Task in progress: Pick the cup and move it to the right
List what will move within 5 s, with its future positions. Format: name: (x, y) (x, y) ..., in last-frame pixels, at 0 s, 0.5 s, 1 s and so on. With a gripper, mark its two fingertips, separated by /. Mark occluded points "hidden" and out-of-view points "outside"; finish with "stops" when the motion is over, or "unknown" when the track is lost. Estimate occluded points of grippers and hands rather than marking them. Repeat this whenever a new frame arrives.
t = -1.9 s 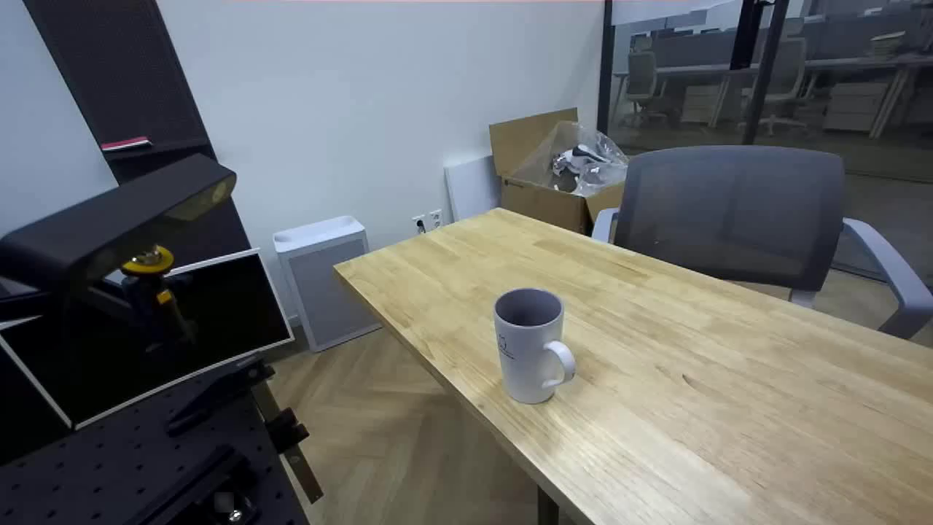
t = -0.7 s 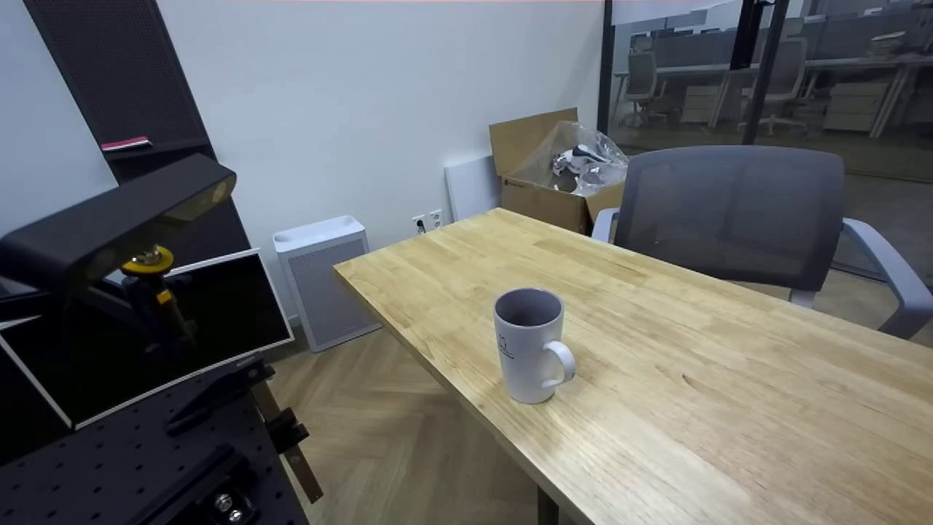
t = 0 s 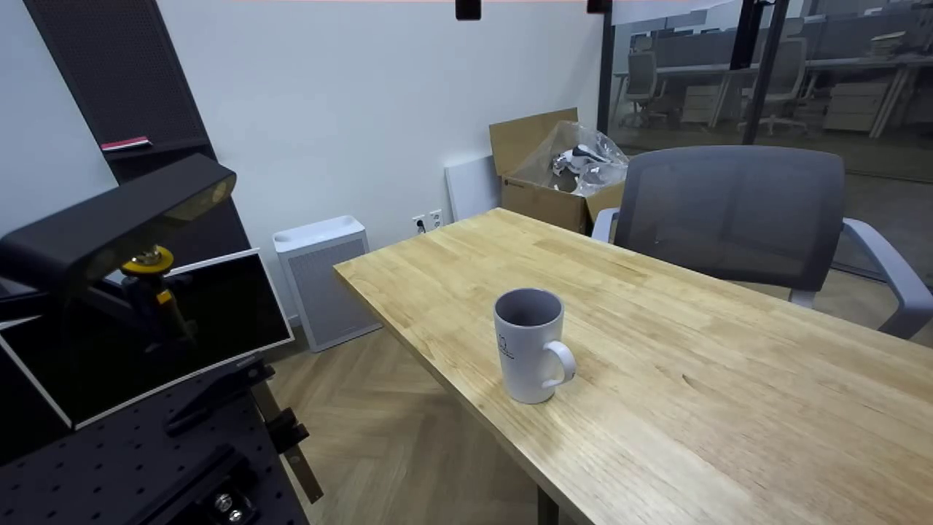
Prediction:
black two-finger gripper: (468, 17)/(598, 12) (449, 59)/(561, 55) (444, 95)/(543, 92) (442, 127)/(532, 124) (442, 146)/(530, 144) (436, 158)/(524, 159) (420, 201)/(504, 207) (419, 237)/(499, 246) (426, 269)/(504, 280) (444, 295)/(521, 306) (455, 309)/(532, 319)

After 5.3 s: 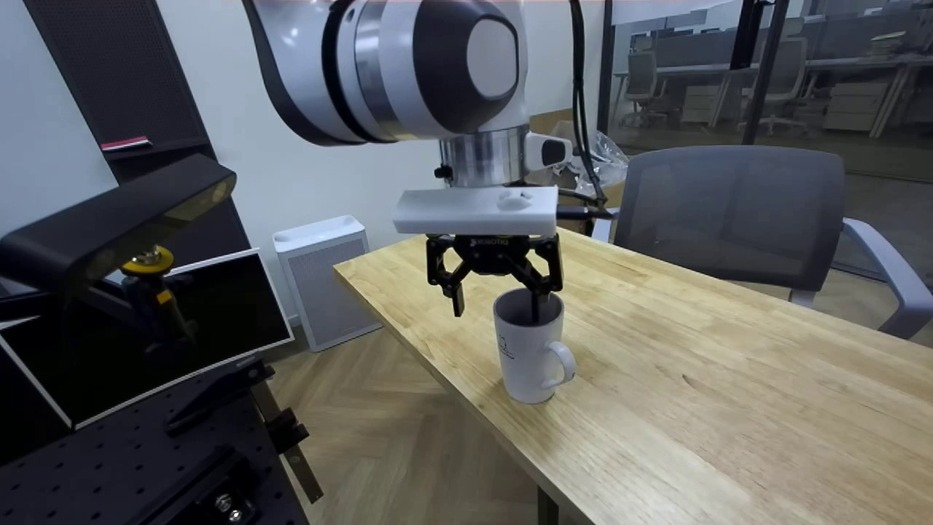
light grey mug: (532, 346) (532, 346) (532, 346) (528, 351) (531, 360) (535, 363) (548, 370) (567, 365) (593, 351) (654, 352) (692, 354)
black two-finger gripper: (458, 315)/(535, 324) (454, 319)/(531, 326) (449, 335)/(525, 343) (469, 352)/(521, 358) (494, 359)/(506, 360) (498, 360)/(508, 362) (509, 361)/(520, 364) (526, 355)/(538, 358) (551, 341)/(562, 344) (607, 341)/(620, 344) (644, 343)/(656, 346)

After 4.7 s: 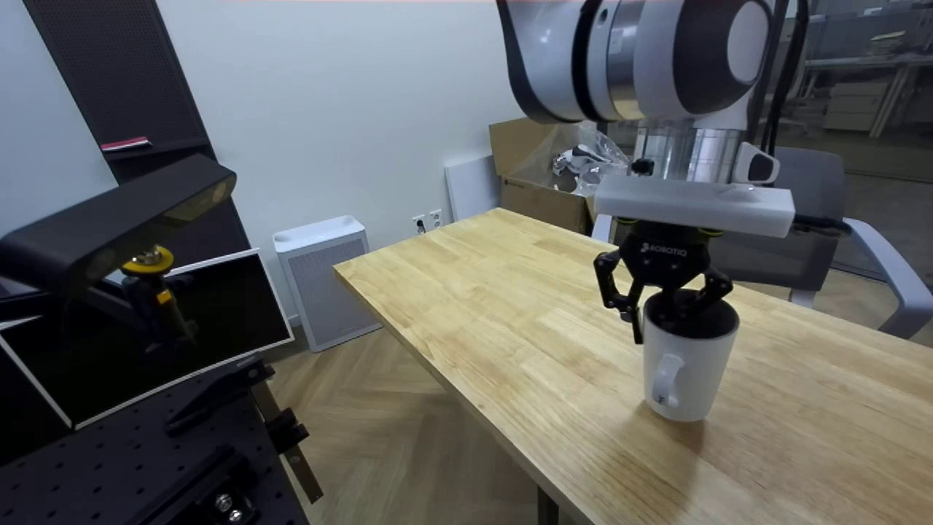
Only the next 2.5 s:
black two-finger gripper: (639, 343)/(652, 346) (649, 343)/(661, 346) (652, 341)/(677, 345) (641, 333)/(712, 342) (629, 301)/(719, 314) (634, 266)/(731, 276)

